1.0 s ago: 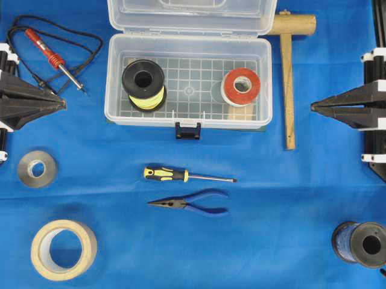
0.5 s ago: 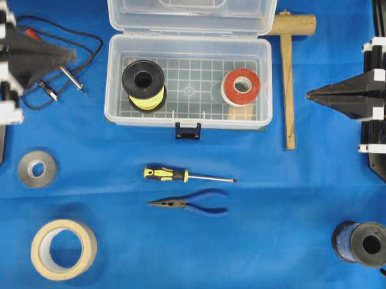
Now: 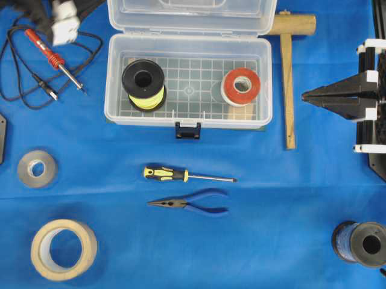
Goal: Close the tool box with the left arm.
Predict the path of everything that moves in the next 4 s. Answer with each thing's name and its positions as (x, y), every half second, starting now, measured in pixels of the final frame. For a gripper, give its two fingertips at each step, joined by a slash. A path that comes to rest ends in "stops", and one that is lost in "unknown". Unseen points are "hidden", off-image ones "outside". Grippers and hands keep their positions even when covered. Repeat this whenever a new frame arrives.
clear plastic toolbox lid: (192, 8) (192, 8) (192, 8) (192, 8) (197, 11) (196, 47) (192, 63) (190, 69) (190, 69)
robot's left gripper: outside outside outside outside outside/(177, 25) (146, 63)/(151, 107) (113, 90)/(113, 138) (51, 82)/(46, 131) (47, 100)/(42, 144)
robot's right gripper: (331, 84)/(331, 75) (324, 87)/(323, 79) (322, 82)/(322, 74) stops

